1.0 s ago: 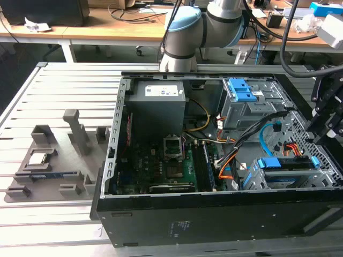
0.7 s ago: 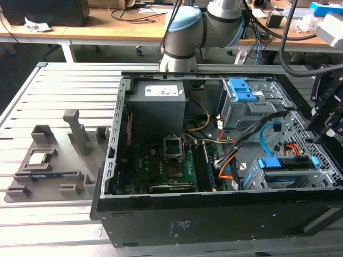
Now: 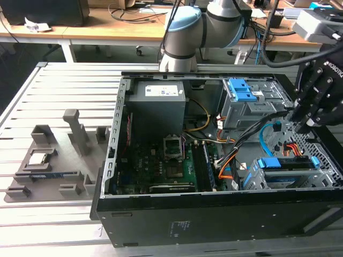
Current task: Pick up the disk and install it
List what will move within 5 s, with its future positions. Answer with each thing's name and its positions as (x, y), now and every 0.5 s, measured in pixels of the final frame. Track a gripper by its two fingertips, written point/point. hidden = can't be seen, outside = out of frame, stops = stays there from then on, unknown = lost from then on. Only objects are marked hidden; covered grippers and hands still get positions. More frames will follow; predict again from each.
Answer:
blue SATA cable: (266, 138) (266, 138) (266, 138) (266, 138) (266, 138) (269, 141) (273, 144) (274, 145) stops
black robot gripper: (300, 132)/(292, 120) (285, 132)/(277, 120) (275, 132)/(269, 121) (275, 131)/(269, 123) (274, 131)/(270, 124) (278, 140)/(275, 134) (283, 150)/(279, 144) (286, 156)/(282, 149) (288, 160)/(284, 154) stops

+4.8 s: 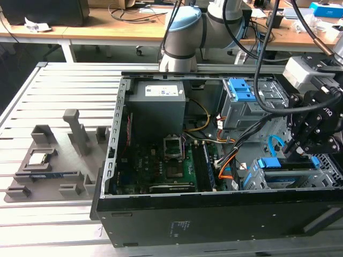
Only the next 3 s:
black robot gripper: (289, 160)/(285, 153) (288, 160)/(285, 154) (289, 161)/(285, 155) (289, 162)/(285, 155) (290, 159)/(286, 152) (300, 142)/(296, 136) (307, 128)/(303, 123)

